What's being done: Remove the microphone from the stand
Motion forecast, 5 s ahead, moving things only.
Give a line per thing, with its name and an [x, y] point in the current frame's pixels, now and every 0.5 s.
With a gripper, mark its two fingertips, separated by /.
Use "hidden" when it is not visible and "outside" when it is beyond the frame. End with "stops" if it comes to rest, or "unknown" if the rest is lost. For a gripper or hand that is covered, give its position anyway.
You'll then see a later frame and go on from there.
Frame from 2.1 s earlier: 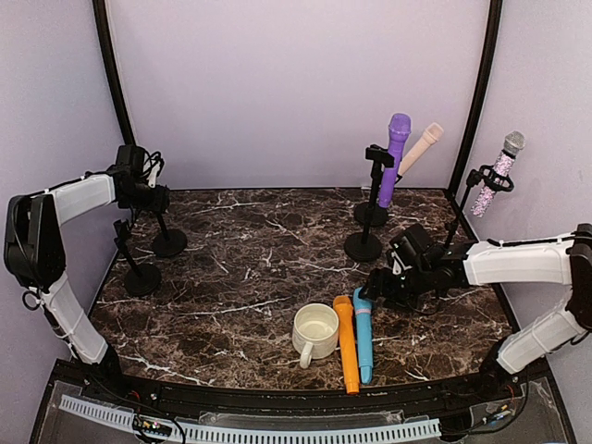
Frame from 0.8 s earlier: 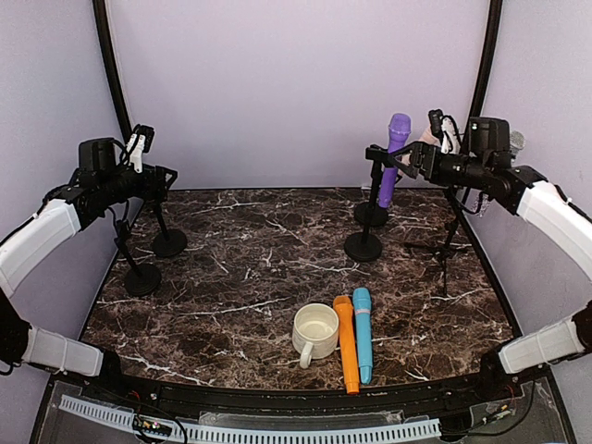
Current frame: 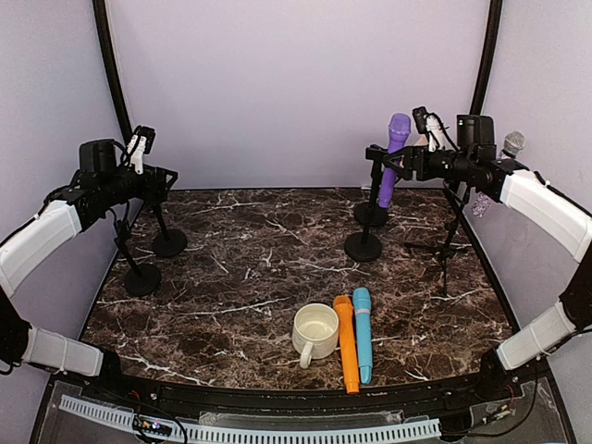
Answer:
purple microphone: [393, 159] [393, 159] [392, 157] [365, 153] [295, 165] [252, 199] [243, 222] [246, 231] stops
tall black microphone stand: [368, 214] [368, 214] [366, 212] [334, 216] [265, 234] [229, 277] [233, 297] [237, 301] stops
robot's left gripper: [156, 170]/[177, 175] [159, 173]/[180, 178] [158, 173]/[180, 178] [157, 172]/[179, 177] [165, 168]/[185, 176] [174, 170]/[193, 180] [172, 181]/[189, 194] [165, 193]/[182, 208] [166, 196]/[182, 206] [179, 197]/[184, 207] [221, 232]/[230, 253]
robot's right gripper: [385, 160]/[403, 157] [384, 159]/[397, 156] [387, 156]/[397, 155] [357, 149]/[367, 147] [280, 169]/[290, 165] [241, 202]/[250, 194] [231, 235]/[239, 223] [241, 251]/[258, 226] [255, 219]/[285, 198] [245, 197]/[284, 186] [220, 207]/[263, 194]

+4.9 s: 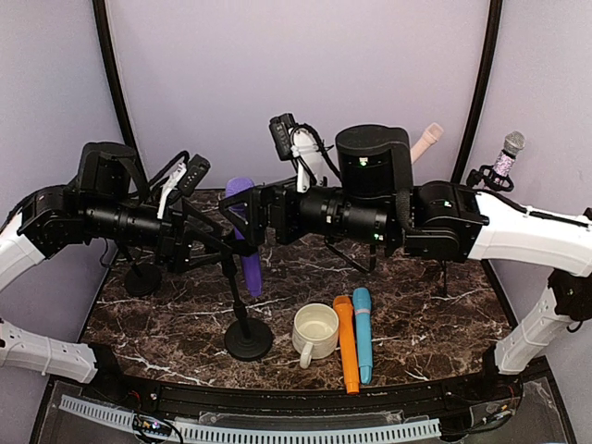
purple microphone: [245, 234] [245, 234] [245, 234] [245, 235] [246, 251] [249, 270] [250, 277] stops
tall black microphone stand: [239, 302] [239, 302] [239, 302] [239, 303] [240, 310] [242, 318] stops
robot's left gripper: [221, 231]/[229, 252] [220, 233]/[228, 249] [214, 222]/[224, 240] [218, 225]/[229, 235] [221, 233]/[230, 241] [225, 271]/[233, 280] [213, 265]/[227, 280] [204, 263]/[217, 287] [221, 278]/[231, 305] [222, 283]/[229, 304] [225, 287]/[229, 299]
robot's right gripper: [220, 206]/[263, 194] [229, 214]/[272, 202] [221, 196]/[266, 185] [215, 207]/[243, 197] [217, 213]/[242, 204] [220, 259]/[244, 248] [215, 268]/[251, 252] [220, 261]/[265, 244] [216, 260]/[251, 246] [225, 256]/[248, 246] [225, 255]/[249, 246]

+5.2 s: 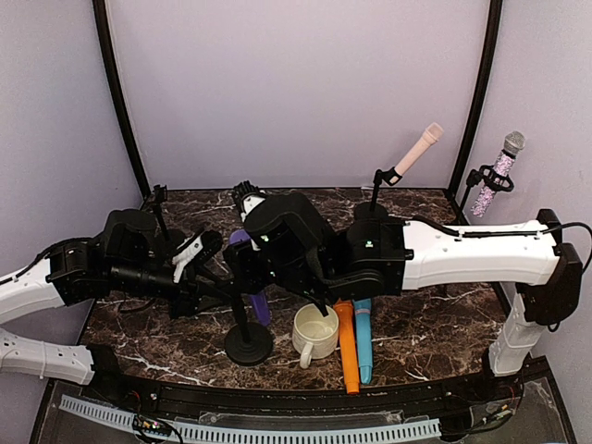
purple microphone: [251, 276] [281, 254] [379, 263] [403, 312] [399, 326] [388, 328] [384, 333] stops
tall black microphone stand: [241, 321] [241, 315] [200, 269] [182, 248] [174, 246] stops
robot's left gripper: [225, 287]/[229, 299] [221, 279]/[226, 290] [178, 233]/[188, 238] [155, 211]/[165, 213] [144, 206]/[171, 212] [136, 199]/[164, 207] stops
robot's right gripper: [226, 256]/[250, 247] [259, 227]/[284, 220] [366, 225]/[386, 226] [392, 276]/[411, 277] [387, 281]/[404, 285] [373, 296]/[390, 301] [371, 303]/[387, 310] [369, 289]/[392, 301] [370, 196]/[403, 215] [398, 153]/[426, 173] [398, 156]/[418, 168]

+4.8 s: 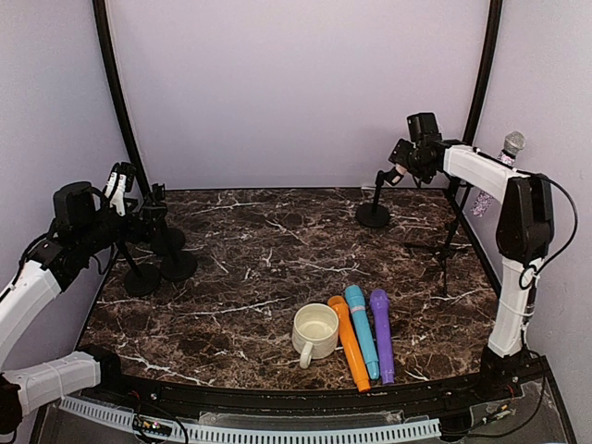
pale pink microphone: [413, 154] [413, 154] [413, 154] [413, 151] [413, 151] [413, 151] [409, 149] [392, 152] [420, 179] [418, 175] [413, 166]
short black microphone stand: [376, 202] [376, 202] [376, 201] [376, 201] [376, 201] [377, 201] [377, 201] [366, 210] [371, 218] stops
robot's right gripper: [397, 156]/[420, 171] [399, 154]/[414, 162] [398, 158]/[404, 161] [394, 147]/[411, 157] [396, 143]/[421, 158] [399, 147]/[417, 158] [403, 151]/[411, 156] [379, 148]/[385, 151] [344, 150]/[350, 152] [360, 140]/[375, 147] [393, 140]/[425, 158]

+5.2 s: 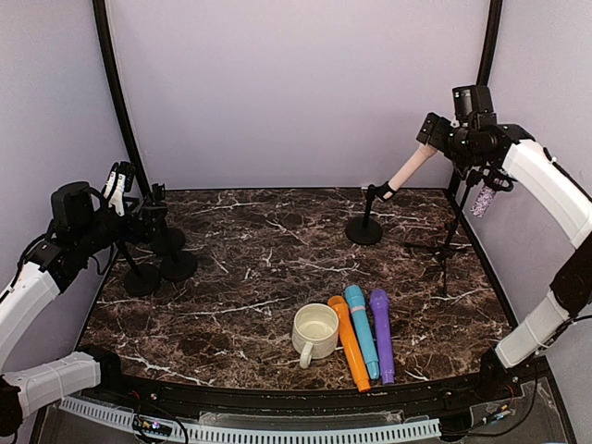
pale pink microphone: [413, 164] [413, 163] [412, 163] [387, 169] [331, 190] [296, 209] [289, 214] [288, 216] [294, 218] [299, 217] [302, 215]
short black microphone stand: [367, 217] [367, 217] [365, 218] [338, 228] [285, 258] [257, 285] [253, 291] stops
robot's left gripper: [139, 201]/[166, 210] [139, 201]/[166, 210] [139, 202]/[166, 211] [140, 202]/[166, 211] [163, 205]/[187, 219] [235, 247]/[250, 267] [248, 257]/[257, 269] [252, 260]/[256, 266] stops
robot's right gripper: [420, 132]/[451, 152] [417, 137]/[445, 153] [418, 143]/[432, 151] [395, 147]/[410, 155] [330, 167]/[346, 173] [297, 185]/[317, 188] [288, 188]/[307, 190] [291, 191]/[310, 192] [301, 194]/[318, 193] [307, 193]/[325, 196] [307, 190]/[325, 195]

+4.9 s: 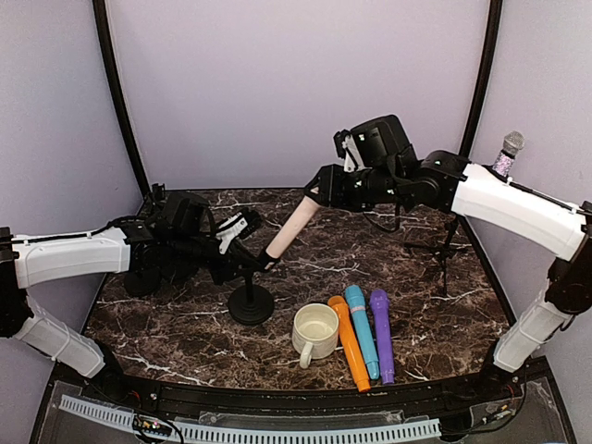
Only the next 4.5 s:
pale pink microphone: [302, 215] [303, 216] [314, 201] [350, 194] [399, 239] [414, 282] [416, 310] [406, 324] [398, 333] [399, 337]
short black microphone stand: [252, 293] [252, 293] [253, 292] [248, 292] [213, 290] [169, 289] stops
robot's left gripper: [253, 260]/[257, 266] [254, 261]/[257, 267] [254, 262]/[258, 268] [252, 259]/[256, 265] [202, 254]/[208, 258] [158, 255]/[165, 257] [147, 253]/[155, 254] [143, 252]/[161, 252] [138, 226]/[166, 228] [155, 207]/[182, 210]
robot's right gripper: [308, 190]/[326, 195] [309, 192]/[326, 195] [331, 171]/[348, 178] [370, 158]/[388, 166] [416, 211]/[436, 214] [415, 248]/[435, 247] [417, 275]/[436, 273] [399, 289]/[418, 287] [388, 303]/[406, 303] [391, 304]/[409, 305]

